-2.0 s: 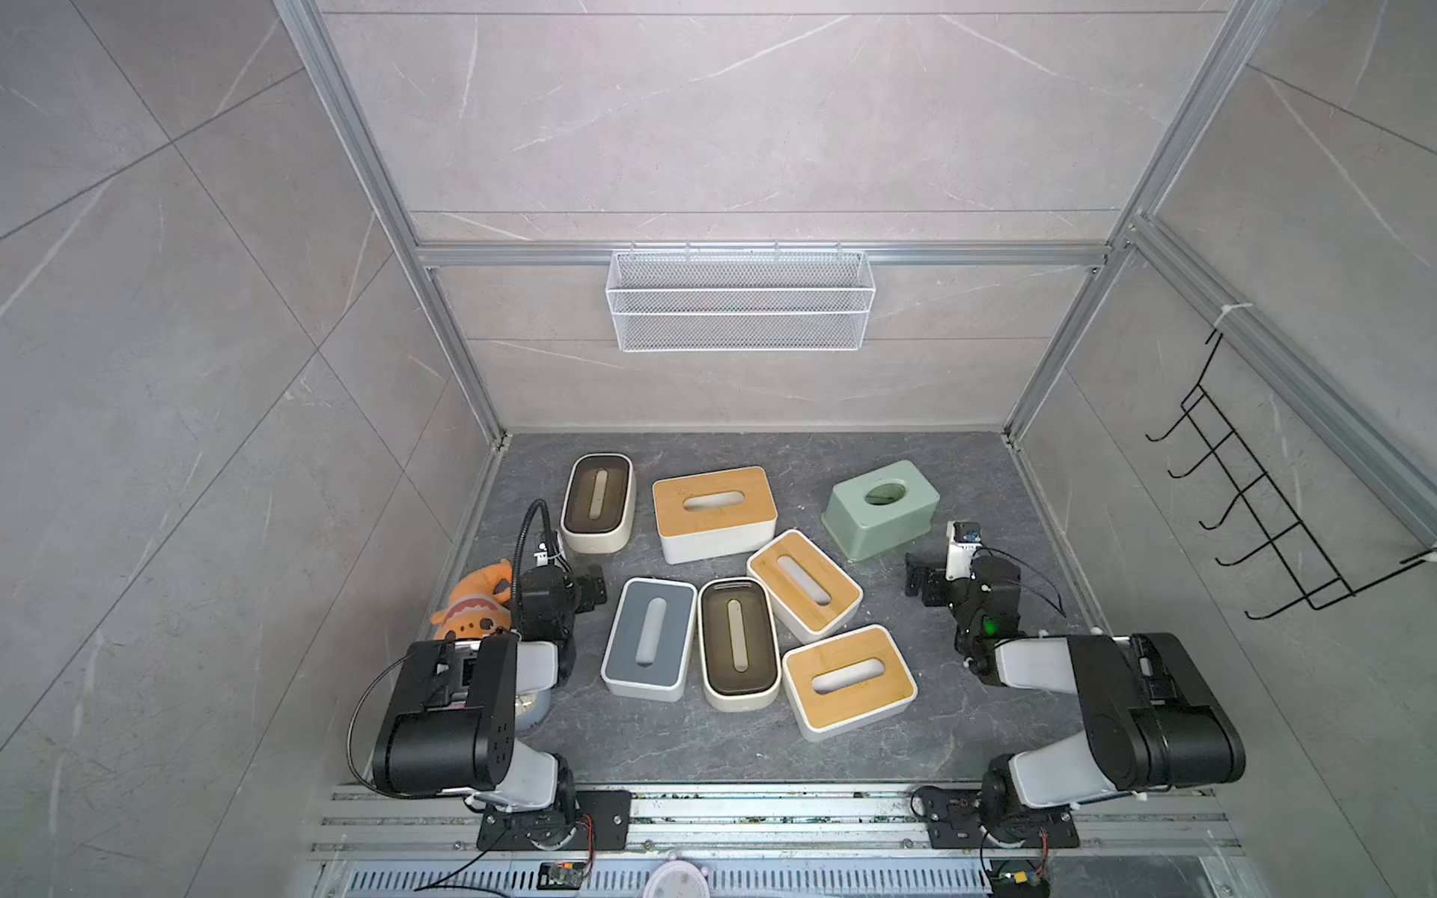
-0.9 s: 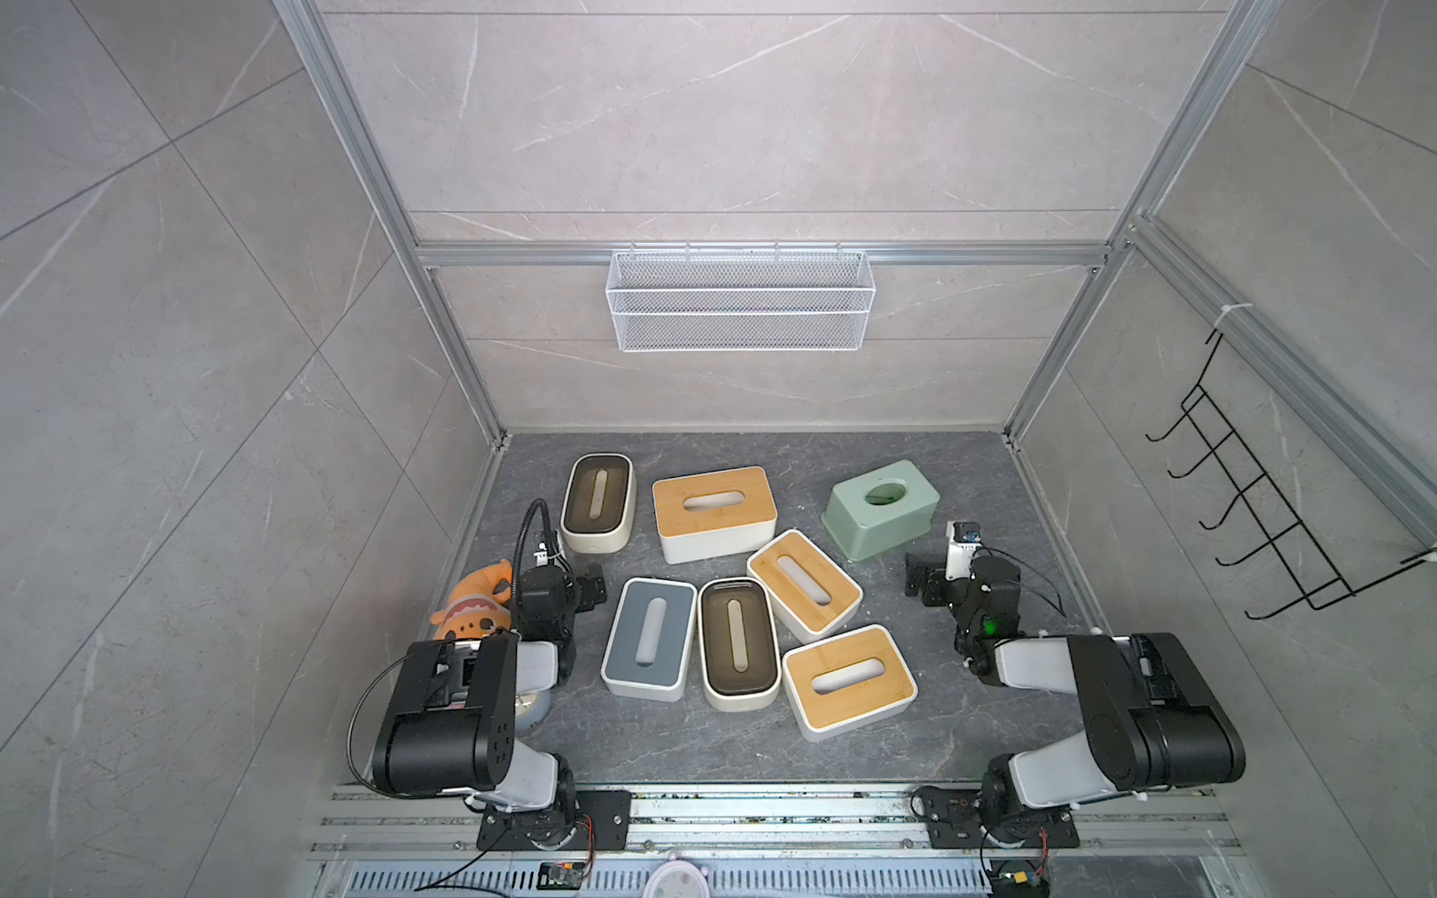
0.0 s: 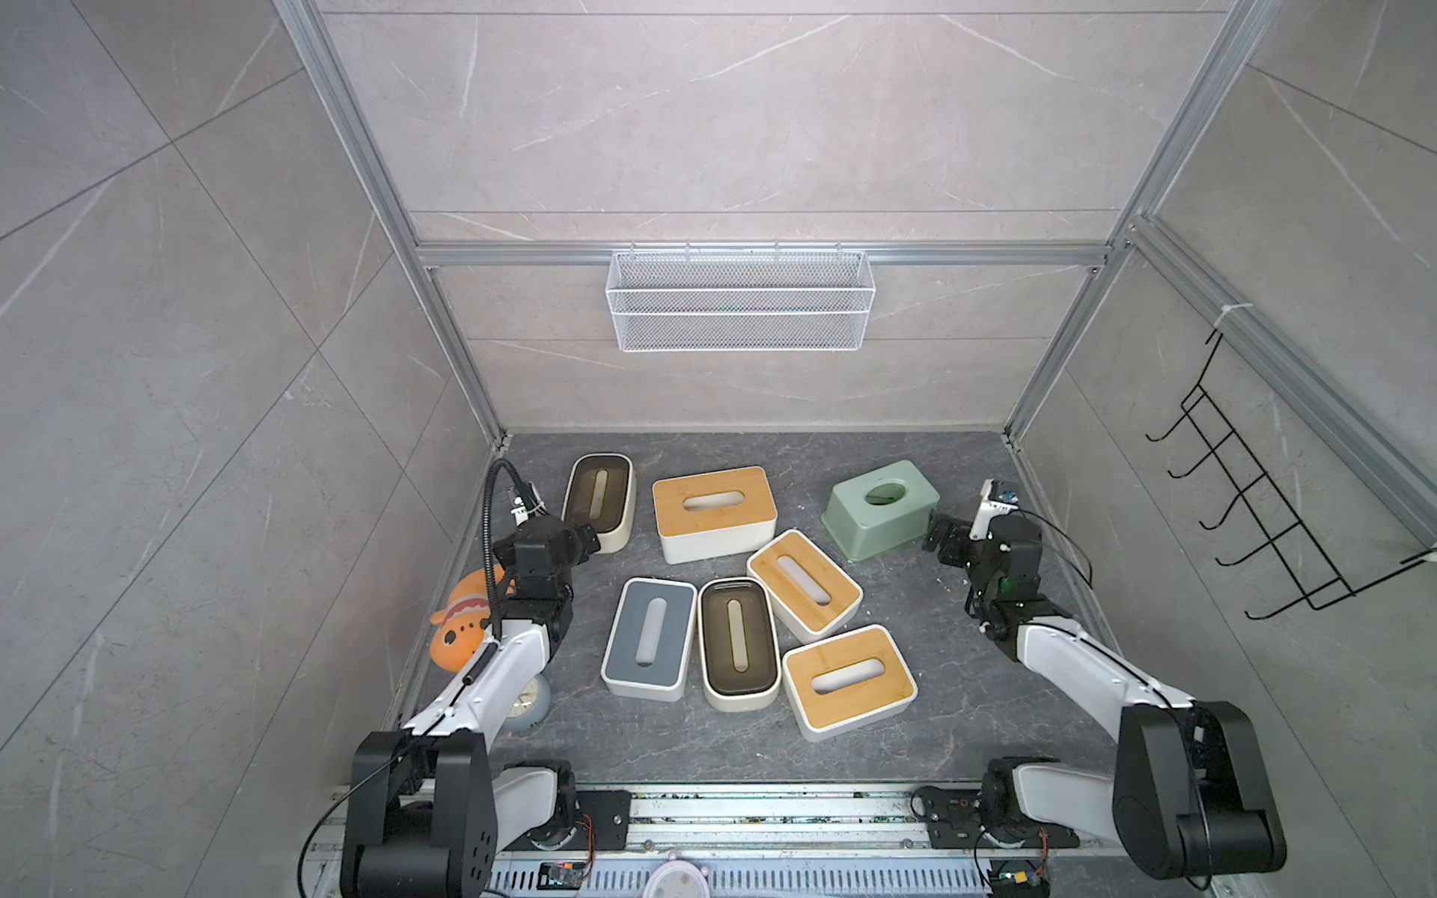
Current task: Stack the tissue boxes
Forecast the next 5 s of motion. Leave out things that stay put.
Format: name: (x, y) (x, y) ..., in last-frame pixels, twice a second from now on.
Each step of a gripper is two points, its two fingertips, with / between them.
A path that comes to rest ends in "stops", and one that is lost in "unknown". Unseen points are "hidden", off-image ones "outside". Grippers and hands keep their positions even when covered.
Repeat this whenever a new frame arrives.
green tissue box: (880, 510) (880, 510) (880, 510) (880, 510) (880, 510) (880, 510) (877, 506) (879, 493) (862, 466) (788, 458) (716, 474)
robot's left gripper: (518, 535)/(576, 514) (528, 557)/(577, 517) (575, 576)/(624, 550) (591, 585)/(637, 562) stops
robot's right gripper: (933, 511)/(989, 524) (960, 496)/(1008, 533) (918, 490)/(958, 524) (892, 489)/(929, 528) (889, 490)/(913, 527) (887, 494)/(903, 521) (887, 502)/(897, 520) (898, 492)/(908, 508) (894, 462)/(906, 478) (819, 459)/(832, 476) (736, 464)/(747, 481)

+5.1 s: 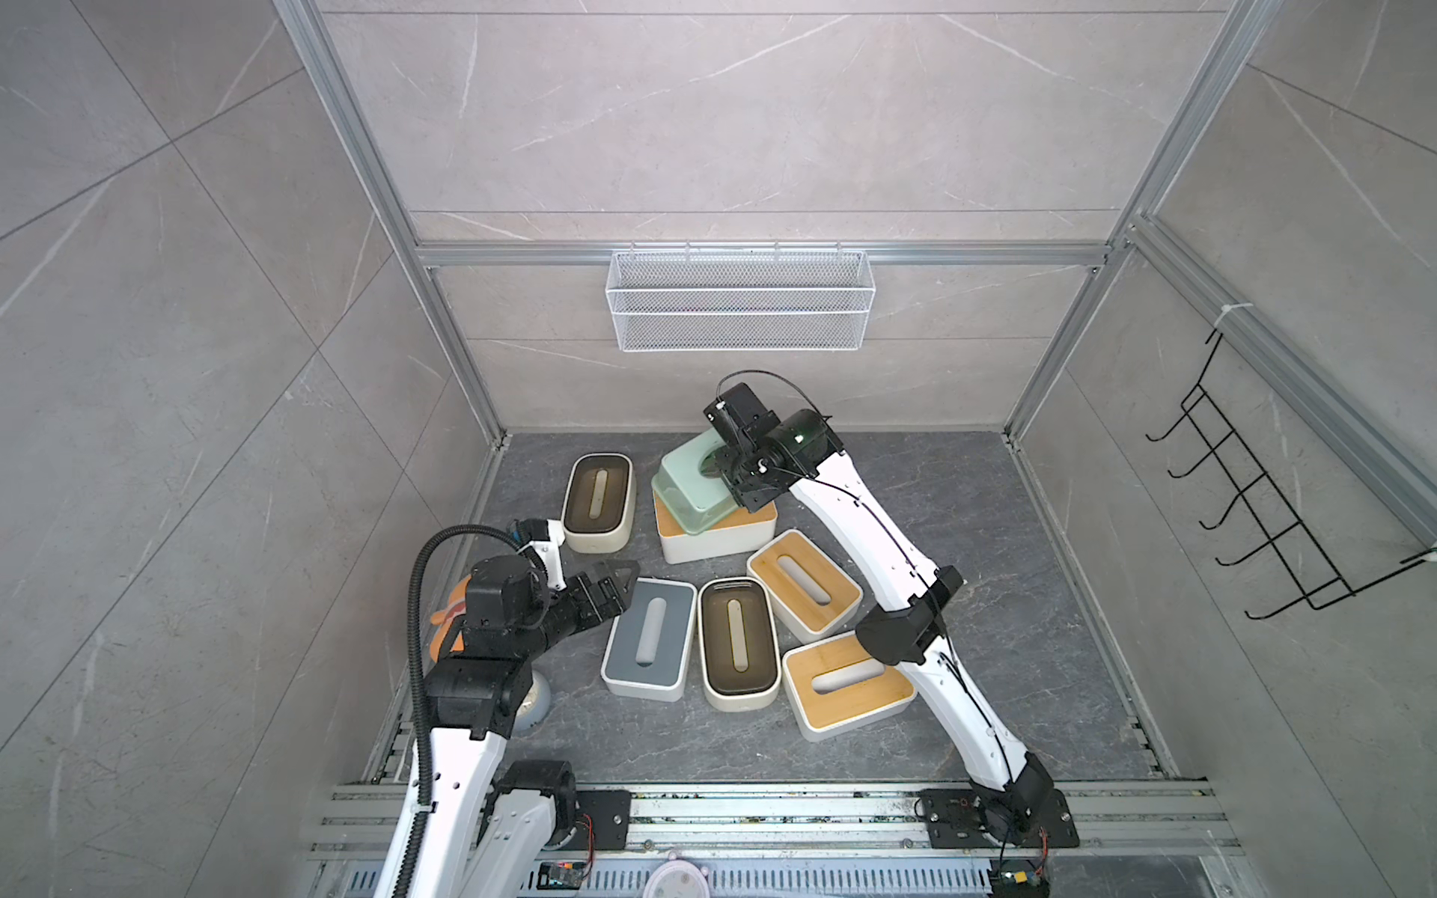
robot's left gripper: (592, 586)/(637, 567) (594, 586)/(639, 568) (594, 587)/(639, 568) (593, 587)/(639, 568) (593, 587)/(639, 568) (593, 587)/(639, 567) (591, 589)/(638, 569) (590, 589)/(637, 569) (604, 586)/(644, 557) (626, 538)/(652, 498) (649, 506)/(675, 466)
robot's right gripper: (730, 471)/(741, 487) (721, 484)/(732, 504) (715, 476)/(731, 503) (711, 468)/(734, 503) (712, 440)/(742, 475) (715, 421)/(762, 443) (714, 417)/(770, 415) (787, 460)/(851, 442) (779, 491)/(834, 472) (756, 465)/(799, 454) (738, 445)/(776, 437)

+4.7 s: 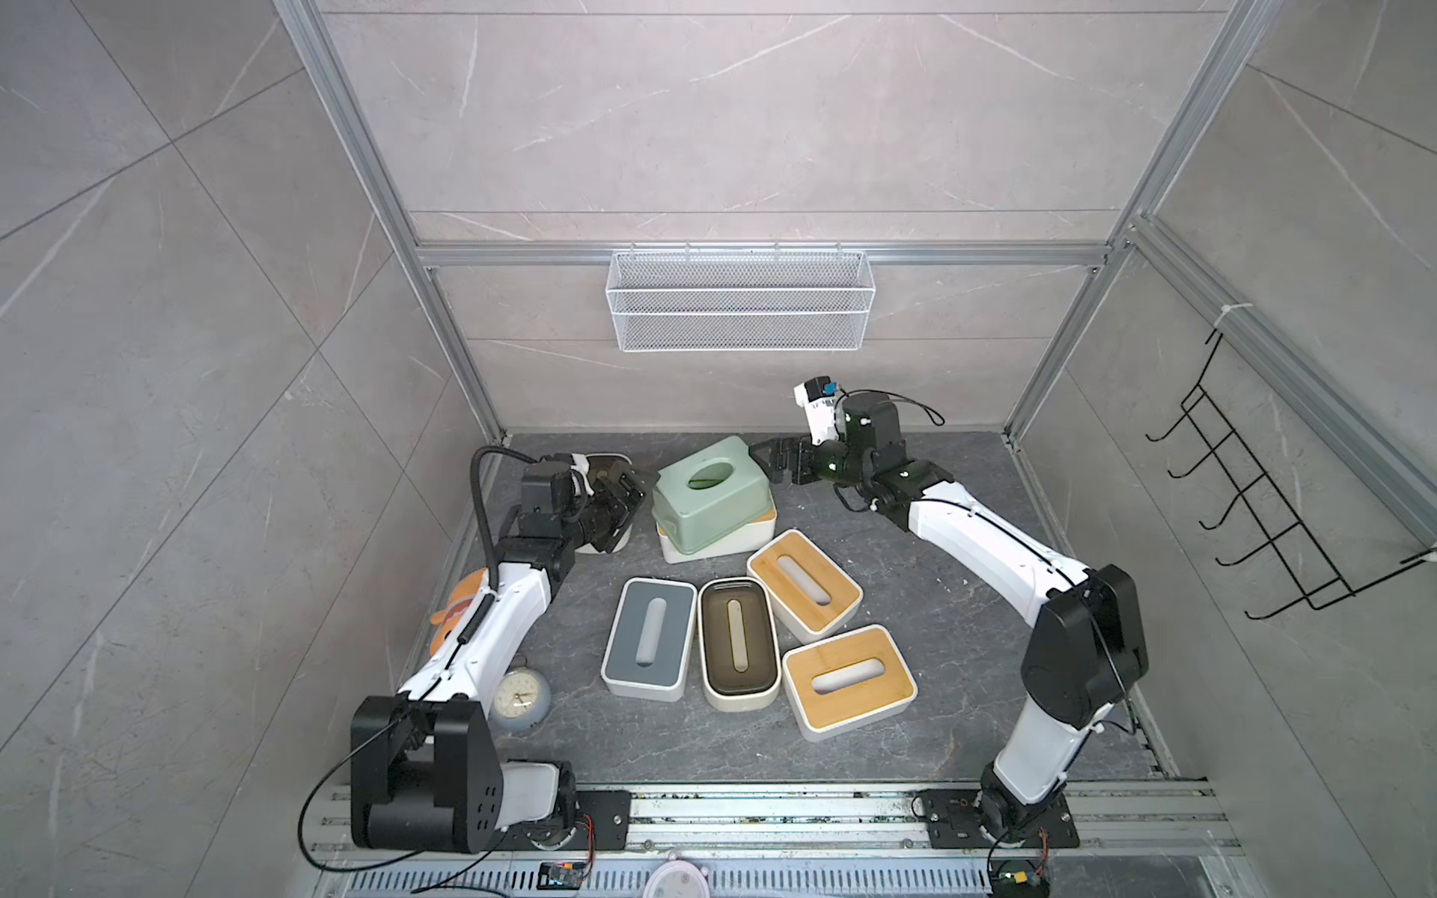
robot's left gripper: (634, 515)/(659, 476) (651, 507)/(677, 468) (658, 497)/(683, 457) (661, 485)/(685, 445) (662, 478)/(686, 438) (660, 479)/(684, 439) (655, 482)/(678, 441) (636, 492)/(638, 489) (640, 504)/(641, 502) (647, 506)/(648, 504) (660, 503)/(661, 502)
robot's right gripper: (750, 449)/(791, 442) (736, 455)/(772, 448) (732, 465)/(767, 459) (733, 480)/(767, 476) (731, 481)/(766, 481) (727, 470)/(763, 471) (728, 469)/(766, 471) (772, 450)/(810, 463) (766, 467)/(798, 486) (769, 462)/(795, 486) (791, 468)/(816, 494)

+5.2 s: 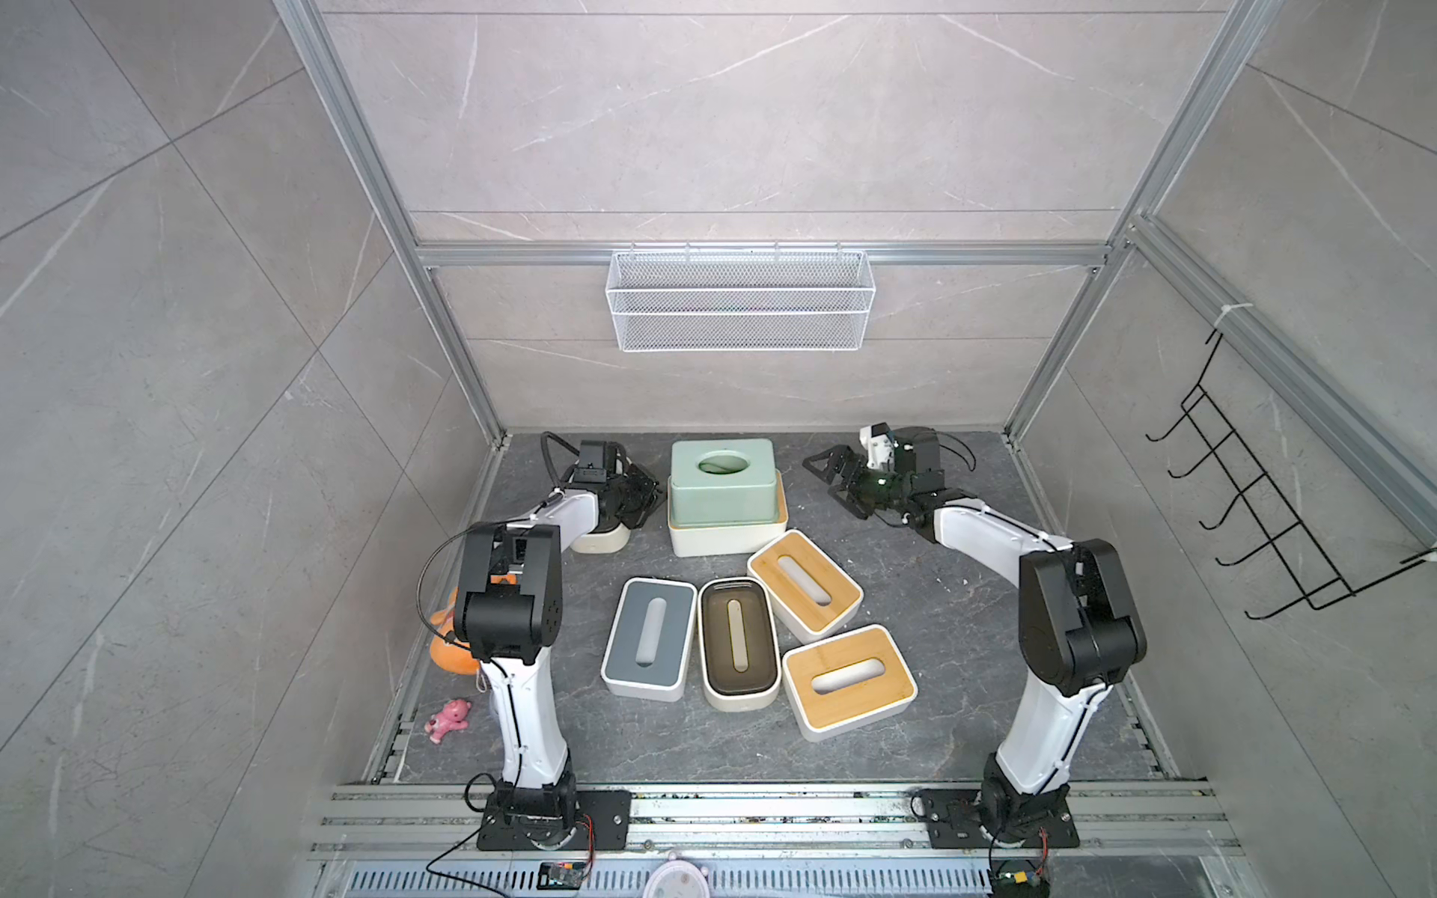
green tissue box: (723, 483) (747, 477) (763, 474) (768, 474) stops
large white tissue box with wooden lid: (727, 512) (750, 508) (765, 505) stops
robot's left gripper: (669, 496)/(670, 494) (695, 492)/(696, 491) (713, 501)/(715, 499) (674, 488)/(685, 474) (692, 457)/(722, 427) (716, 464)/(748, 436) (725, 463)/(757, 436) (724, 464)/(758, 437) (642, 513)/(692, 493) (592, 644)/(647, 617) (595, 657)/(643, 632)
robot's right gripper: (805, 462)/(828, 489) (832, 451)/(856, 478) (834, 458)/(862, 485) (830, 442)/(860, 466) (811, 434)/(842, 456) (804, 442)/(836, 463) (804, 441)/(835, 463) (804, 442)/(835, 465) (839, 447)/(874, 469) (854, 509)/(888, 526) (858, 553)/(887, 556)

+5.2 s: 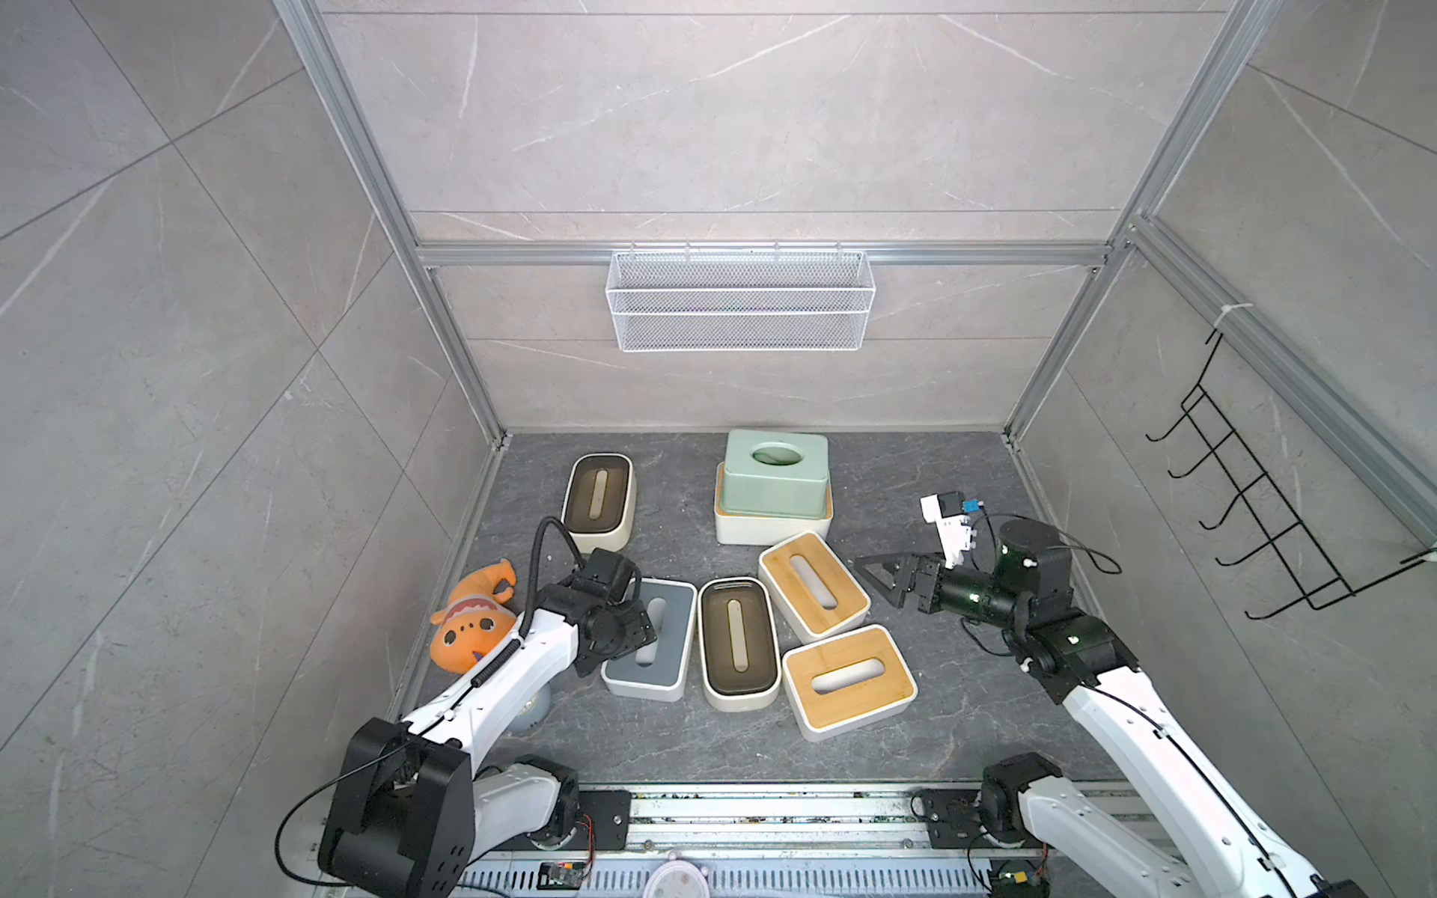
white tissue box with grey lid: (649, 638) (645, 631) (643, 616) (647, 590) (701, 560) (772, 566) (777, 568) stops
robot's left gripper: (599, 656)/(643, 634) (604, 656)/(642, 638) (609, 654)/(636, 641) (611, 617)/(640, 607) (677, 561)/(703, 566) (734, 561)/(754, 575) (745, 564)/(763, 581) stops
robot's right gripper: (856, 563)/(883, 562) (874, 556)/(907, 555) (862, 557)/(896, 563) (850, 548)/(882, 557) (838, 519)/(868, 528) (820, 537)/(851, 544) (812, 541)/(842, 551) stops

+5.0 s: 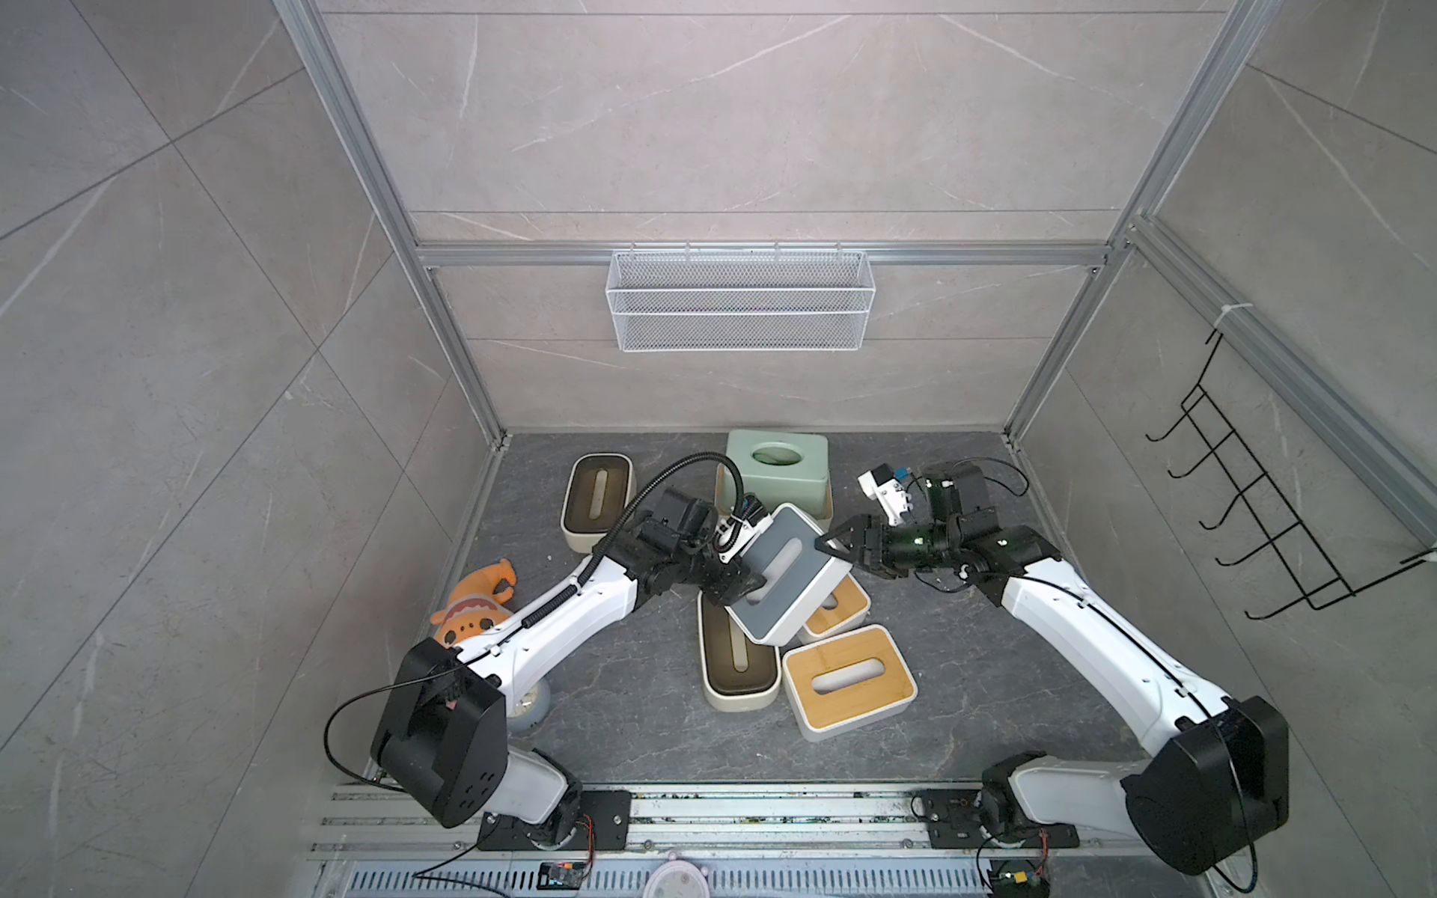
white tissue box with grey lid: (784, 575) (777, 577) (775, 561) (768, 451) (779, 422) (776, 419) (776, 421) (777, 427) (781, 432) stops
robot's left gripper: (746, 564)/(764, 583) (736, 529)/(778, 565) (662, 496)/(724, 518) (613, 540)/(678, 555) (628, 549)/(690, 566) (637, 552)/(697, 570) stops
robot's right gripper: (816, 544)/(835, 554) (812, 546)/(830, 554) (813, 530)/(831, 542) (815, 434)/(828, 453) (823, 407)/(830, 433) (822, 402)/(827, 428) (819, 410)/(824, 436) (818, 414)/(824, 442) (815, 412)/(826, 449) (814, 429)/(833, 464) (822, 421)/(852, 456)

